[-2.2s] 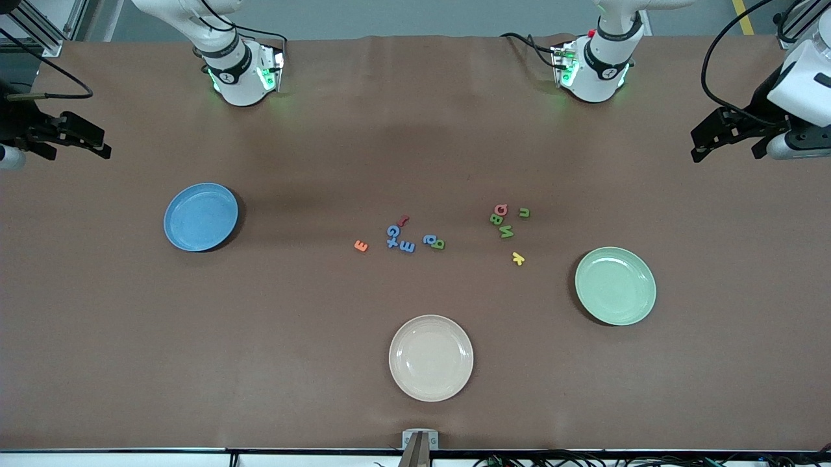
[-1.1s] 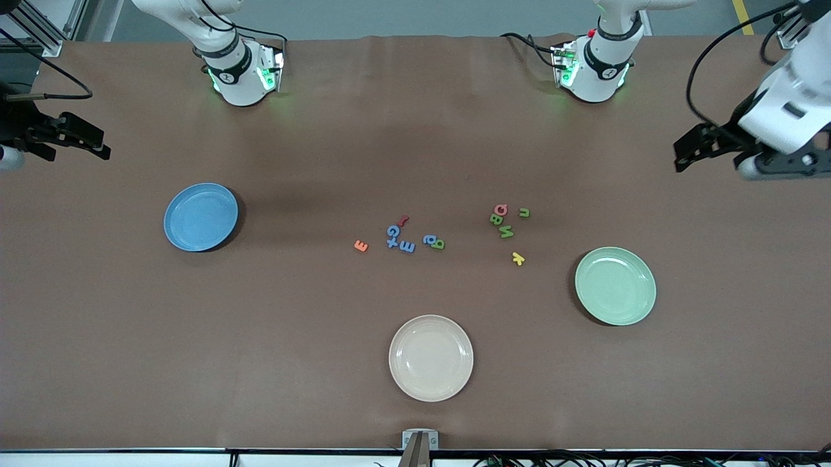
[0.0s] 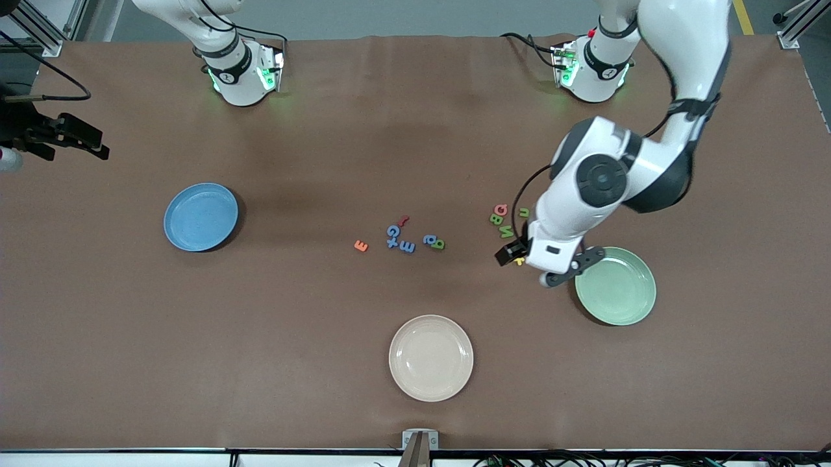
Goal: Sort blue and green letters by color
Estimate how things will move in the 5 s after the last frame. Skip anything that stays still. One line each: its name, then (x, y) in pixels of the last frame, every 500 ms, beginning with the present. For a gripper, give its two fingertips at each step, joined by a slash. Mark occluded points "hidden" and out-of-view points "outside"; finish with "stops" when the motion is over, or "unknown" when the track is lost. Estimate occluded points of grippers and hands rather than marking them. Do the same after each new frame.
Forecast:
green letter p: (438, 244) (438, 244) (438, 244) (438, 244) (438, 244) hidden hidden hidden hidden (621, 276) (620, 276)
robot's left gripper: (503, 260)/(536, 242) (461, 262)/(480, 235) (446, 258)/(455, 236) (440, 254)/(448, 235) (439, 255)/(446, 237) (438, 250)/(443, 239) (446, 259)/(450, 250) (509, 277)/(514, 268) (590, 284)/(597, 277) (619, 283)/(629, 275) (583, 289)/(610, 268)
robot's right gripper: (57, 156)/(107, 155) (58, 156)/(107, 155) (59, 157)/(108, 156) (78, 196)/(125, 195) (96, 221)/(140, 221) (185, 240)/(225, 247) (274, 229)/(309, 247) (335, 223)/(359, 250) (367, 218)/(379, 249) (387, 224)/(394, 253) (403, 227)/(408, 255)

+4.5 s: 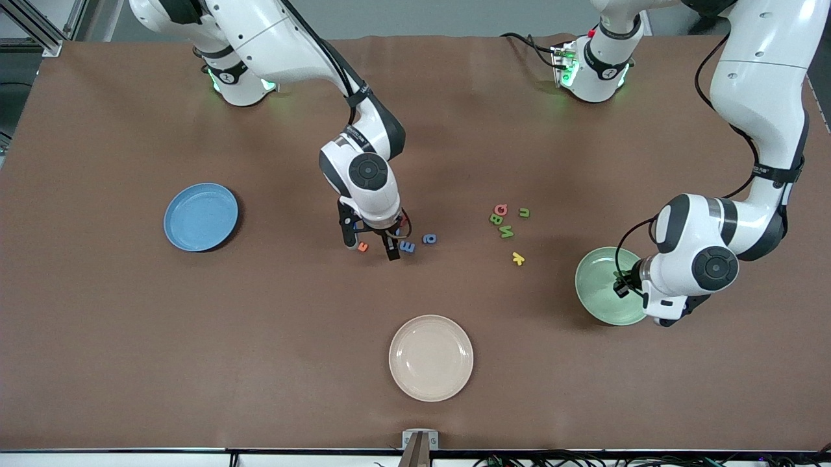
blue letter E: (406, 246) (406, 246) (406, 246) (406, 246) (406, 246) (399, 248) hidden hidden hidden (222, 219) (223, 222)
robot's left gripper: (620, 282)/(629, 275) (588, 290)/(615, 269) (520, 272)/(545, 254) (499, 253)/(522, 240) (492, 240)/(512, 230) (498, 240)/(509, 234) (546, 264)/(558, 258) (617, 277)/(628, 272) (618, 284)/(630, 280) stops
robot's right gripper: (387, 223)/(393, 253) (402, 227)/(407, 255) (408, 231)/(412, 254) (404, 237)/(409, 257) (405, 242)/(408, 251) (400, 242)/(403, 251) (374, 247)/(379, 256) (288, 231)/(297, 238) (228, 209)/(237, 214) (213, 209)/(222, 212) (203, 208)/(229, 214)

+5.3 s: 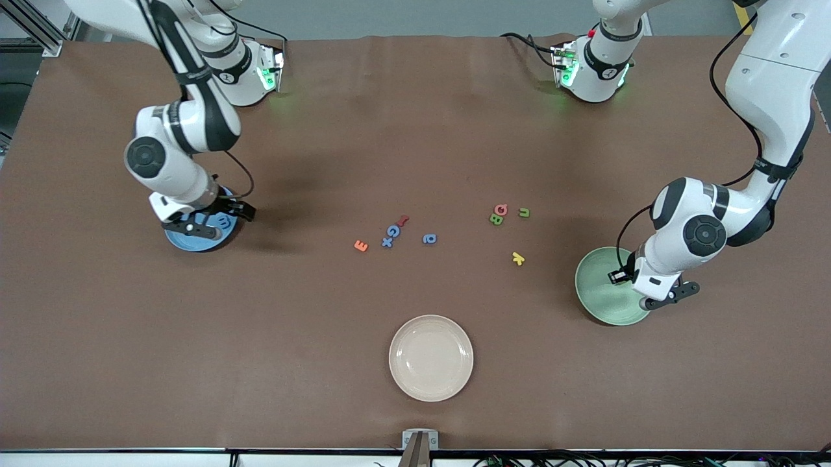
blue letter x: (387, 243) (387, 243) (387, 243) (387, 243) (387, 243) (387, 243) (387, 243) hidden hidden hidden (199, 217)
robot's left gripper: (615, 280)/(627, 275) (608, 279)/(634, 269) (576, 271)/(607, 257) (540, 251)/(571, 244) (530, 237)/(558, 235) (515, 225)/(539, 224) (513, 216)/(533, 216) (519, 217)/(528, 217) (542, 249)/(552, 248) (607, 273)/(618, 272) (622, 274)/(632, 273)
robot's right gripper: (217, 212)/(249, 218) (306, 209)/(339, 216) (359, 231)/(390, 238) (369, 235)/(396, 242) (372, 236)/(395, 242) (376, 239)/(395, 244) (382, 241)/(391, 243) (358, 243)/(367, 245) (257, 230)/(268, 230) (181, 214)/(191, 212) (164, 210)/(186, 205)

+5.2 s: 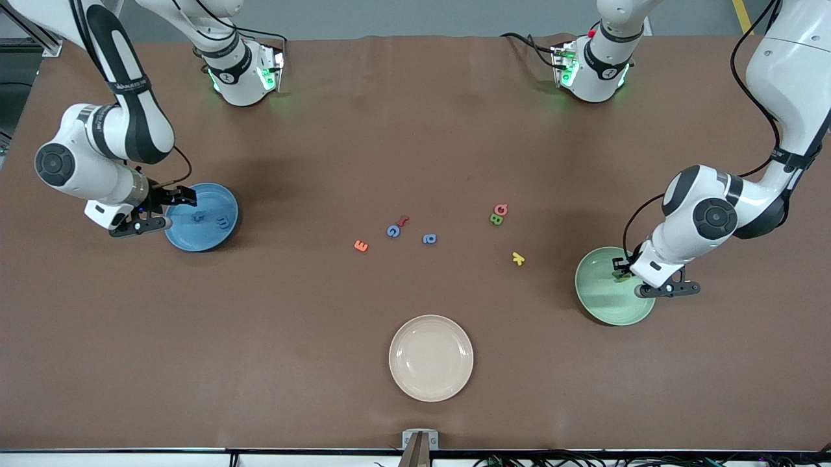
robot's left gripper: (622, 274)/(632, 273) (621, 277)/(631, 277) (607, 279)/(637, 276) (550, 265)/(583, 260) (503, 241)/(533, 243) (498, 228)/(523, 232) (486, 218)/(510, 223) (485, 217)/(508, 222) (484, 215)/(506, 221) (485, 216)/(507, 222) (490, 220)/(502, 222)
robot's right gripper: (162, 209)/(193, 203) (234, 208)/(269, 210) (322, 201)/(353, 212) (370, 214)/(397, 229) (376, 229)/(398, 242) (378, 229)/(398, 241) (381, 231)/(397, 240) (384, 228)/(400, 238) (389, 230)/(399, 236) (352, 231)/(363, 237) (269, 220)/(282, 223)

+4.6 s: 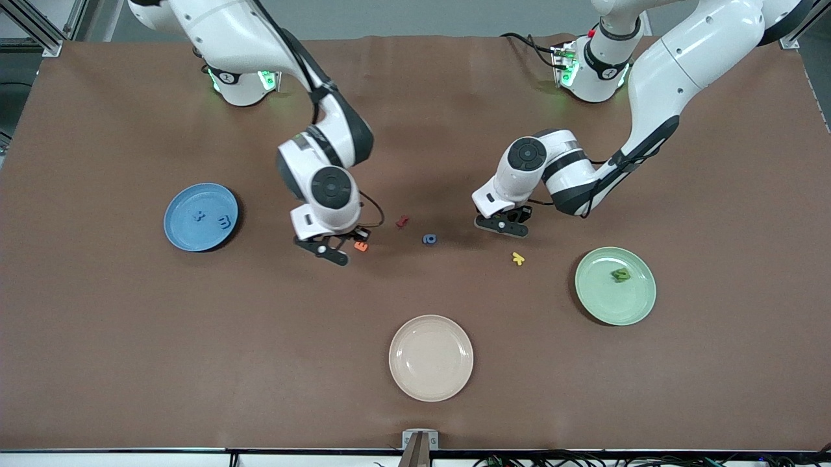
robot's left gripper: (487, 217)/(507, 222) (490, 222)/(502, 224) (510, 261)/(524, 261) (576, 286)/(590, 286) (619, 285)/(633, 286) (624, 273)/(638, 274) (622, 272)/(636, 273) (617, 273)/(637, 274) (619, 288)/(658, 288) (664, 299)/(707, 293) (705, 292)/(752, 280)
robot's right gripper: (336, 230)/(348, 235) (251, 217)/(264, 219) (208, 210)/(220, 210) (184, 205)/(196, 205) (179, 203)/(208, 203) (254, 205)/(287, 212) (354, 203)/(387, 215) (392, 222)/(424, 231) (400, 229)/(432, 237) (407, 233)/(439, 240) (407, 234)/(439, 241)

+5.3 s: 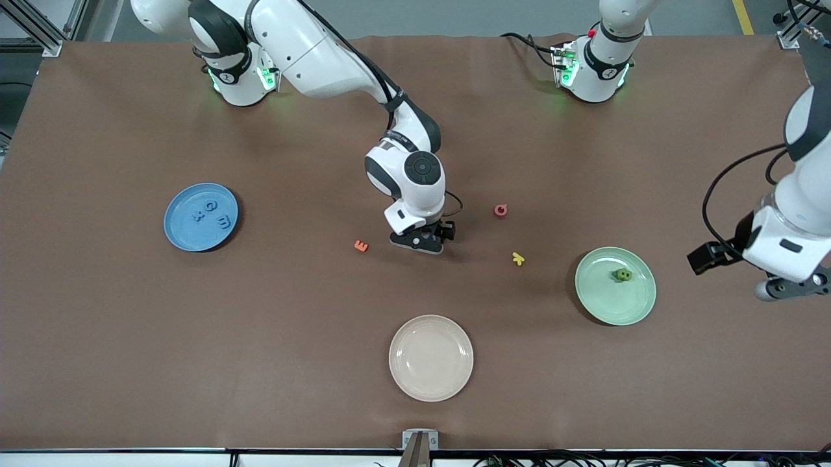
robot's left gripper: (698, 270)/(750, 259) (690, 251)/(746, 242) (675, 238)/(729, 229) (726, 199)/(783, 192) (719, 167)/(775, 160) (713, 162)/(769, 157) (702, 158)/(757, 156) stops
robot's right gripper: (410, 233)/(441, 240) (415, 230)/(444, 236) (417, 231)/(443, 236) (416, 233)/(441, 238) (415, 238)/(440, 243) (417, 239)/(439, 243) (424, 241)/(436, 243) (410, 244)/(423, 247) (337, 250)/(352, 251) (242, 224)/(257, 221) (195, 221)/(208, 216)

